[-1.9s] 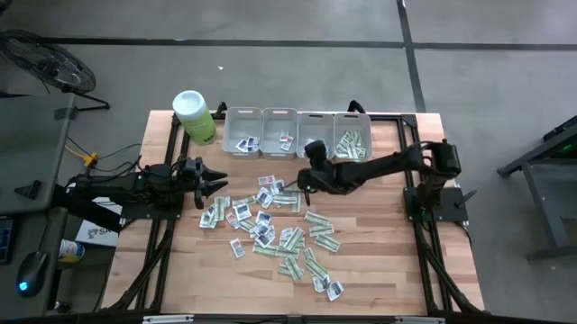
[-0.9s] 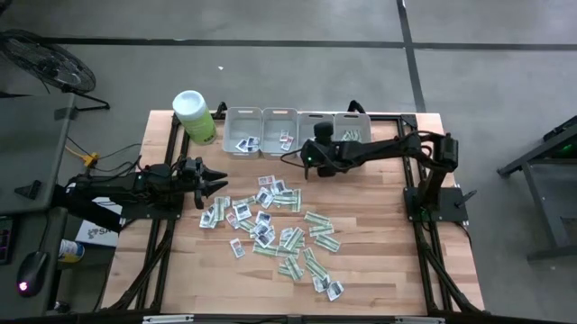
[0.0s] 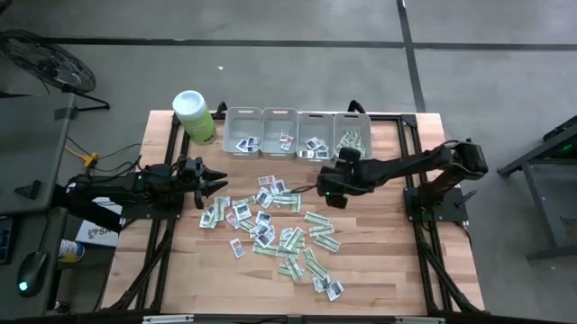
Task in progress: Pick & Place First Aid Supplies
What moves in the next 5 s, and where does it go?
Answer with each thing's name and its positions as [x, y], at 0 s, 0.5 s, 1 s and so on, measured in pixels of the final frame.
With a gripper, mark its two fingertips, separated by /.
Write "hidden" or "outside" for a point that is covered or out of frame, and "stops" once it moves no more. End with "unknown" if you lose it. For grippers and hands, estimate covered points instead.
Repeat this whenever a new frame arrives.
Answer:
green and white wrapped bandage: [316, 219] hidden hidden hidden hidden hidden hidden hidden hidden hidden [344, 143]
robot's right gripper: [333, 176]/[336, 168] [316, 212]/[312, 206] [309, 218]/[303, 213] [308, 216]/[302, 211] [310, 217]/[304, 213] [313, 217]/[307, 214] [315, 218]/[310, 215] [316, 216]/[315, 216] [331, 192]/[331, 192] [348, 160]/[348, 160] [356, 133]/[357, 133]

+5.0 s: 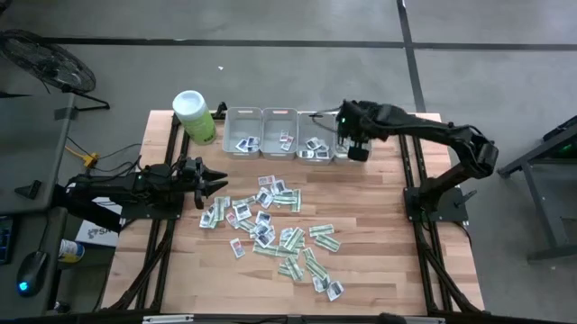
robot's right gripper: [356, 133]/[357, 133] [355, 135]/[355, 135] [357, 140]/[357, 140] [356, 141]/[357, 137] [352, 135]/[355, 127] [344, 153]/[348, 146] [332, 189]/[335, 183] [326, 214]/[330, 210] [330, 223]/[336, 220] stops

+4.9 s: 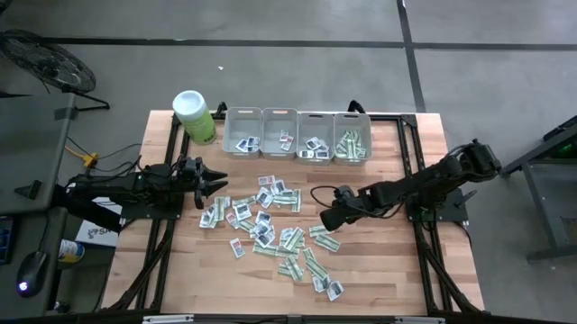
robot's right gripper: [329, 221]/[335, 219] [327, 224]/[334, 221] [327, 224]/[335, 222] [328, 224]/[336, 222] [328, 229]/[336, 227] [331, 227]/[332, 227] [331, 215]/[331, 215] [342, 189]/[342, 189] [347, 160]/[347, 160] [357, 136]/[357, 136] [361, 135]/[361, 135]

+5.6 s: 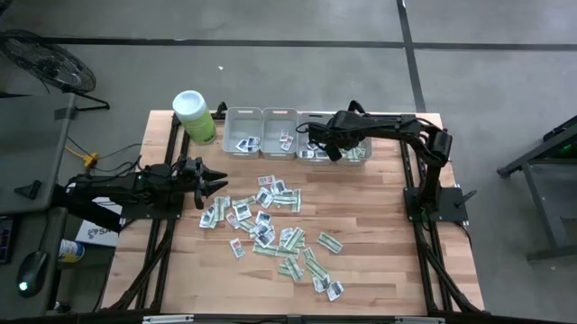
robot's right gripper: [356, 137]/[359, 135] [354, 142]/[362, 135] [321, 165]/[325, 157] [324, 202]/[326, 194] [324, 239]/[322, 231] [326, 241]/[323, 233] [326, 239]/[322, 232] [327, 240]/[323, 233] [326, 235]/[326, 235] [336, 207]/[336, 207] [344, 172]/[344, 172]

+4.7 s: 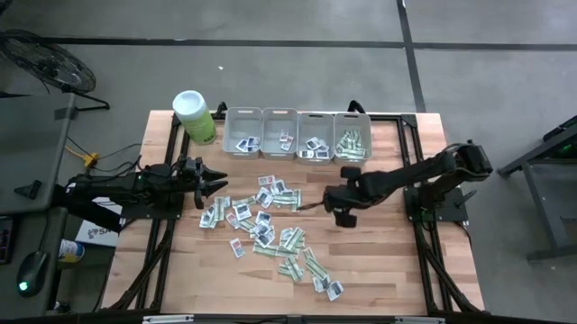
robot's right gripper: [339, 196]/[339, 196] [348, 159]/[348, 159] [354, 135]/[354, 135] [350, 142]/[350, 142] [350, 144]/[350, 144] [350, 147]/[350, 147] [350, 146]/[353, 143] [350, 143]/[355, 138] [343, 156]/[348, 151] [339, 200]/[342, 194] [342, 241]/[342, 235]

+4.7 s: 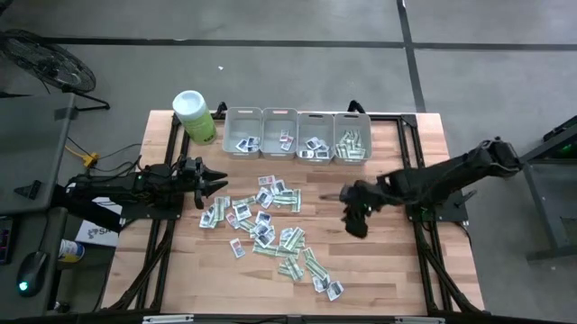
robot's right gripper: [341, 220]/[343, 213] [339, 250]/[338, 244] [339, 273]/[337, 266] [337, 281]/[334, 273] [338, 284]/[336, 277] [336, 287]/[335, 280] [335, 285]/[335, 284] [338, 272]/[338, 272] [326, 245]/[326, 245] [318, 218]/[318, 218] [318, 181]/[318, 181]

